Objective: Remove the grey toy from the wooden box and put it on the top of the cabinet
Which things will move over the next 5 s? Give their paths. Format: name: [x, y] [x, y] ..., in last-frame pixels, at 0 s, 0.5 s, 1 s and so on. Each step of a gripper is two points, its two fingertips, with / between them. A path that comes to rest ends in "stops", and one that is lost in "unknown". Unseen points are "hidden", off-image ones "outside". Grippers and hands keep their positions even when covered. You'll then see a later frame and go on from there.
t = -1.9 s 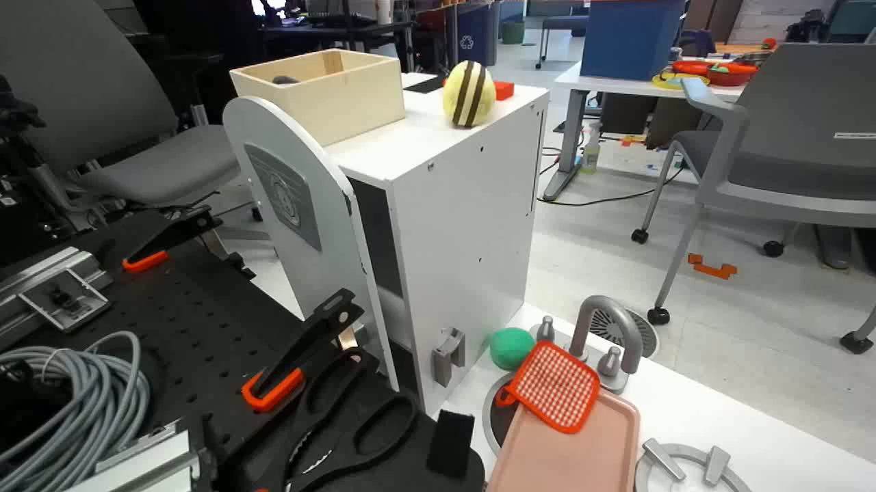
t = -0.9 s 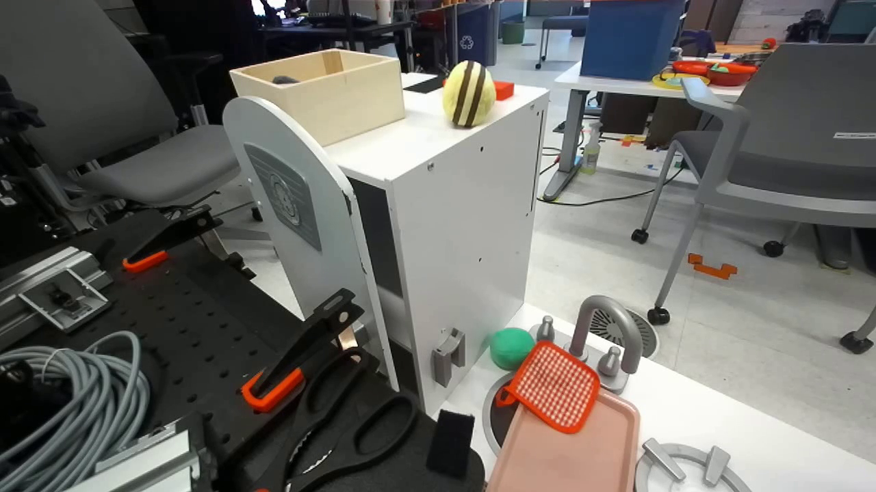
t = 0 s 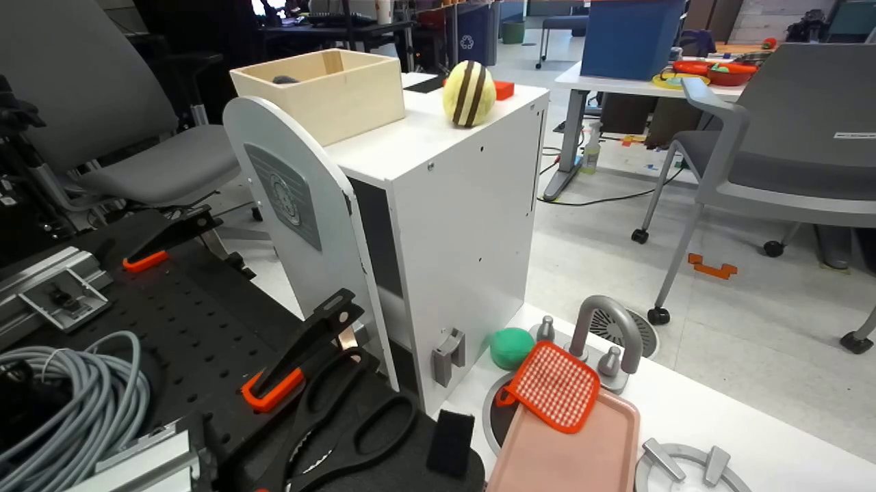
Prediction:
black robot gripper: outside outside outside outside outside [314, 27]/[277, 21] [303, 67]/[267, 58] [299, 87]/[267, 75] [300, 93]/[271, 80] [301, 100]/[278, 88] [296, 99]/[279, 90]

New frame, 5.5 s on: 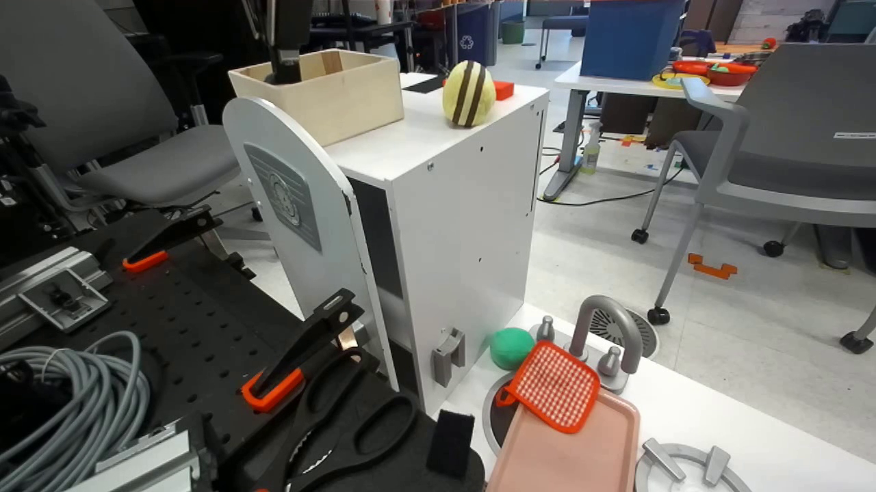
grey plush toy: [285, 97] [278, 64] [283, 28] [324, 1] [364, 7] [365, 116] [369, 180] [375, 197] stops
black robot gripper: [290, 98]/[281, 92] [278, 56]/[271, 49] [271, 30]/[266, 23] outside outside outside outside outside outside outside outside

